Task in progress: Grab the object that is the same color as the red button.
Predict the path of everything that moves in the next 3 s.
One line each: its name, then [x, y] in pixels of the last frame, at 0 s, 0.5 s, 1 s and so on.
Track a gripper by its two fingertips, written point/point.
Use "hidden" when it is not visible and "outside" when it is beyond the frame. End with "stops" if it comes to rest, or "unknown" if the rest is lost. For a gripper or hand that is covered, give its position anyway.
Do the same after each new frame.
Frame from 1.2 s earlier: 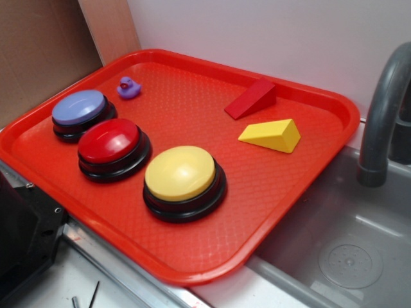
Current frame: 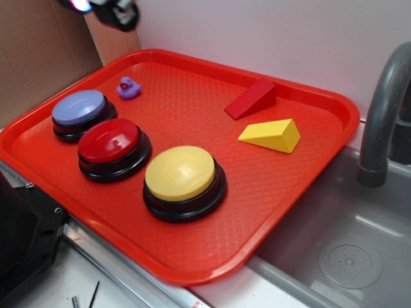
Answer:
red wedge block: [254, 99] [254, 99] [254, 99] [254, 99] [256, 101] [234, 75] [179, 25]
robot's right gripper: [102, 14]/[136, 25] [188, 58]/[221, 73] [231, 84]/[263, 97] [246, 101]/[277, 117] [253, 105]/[277, 117] [233, 99]/[259, 111] [177, 32]/[208, 39]

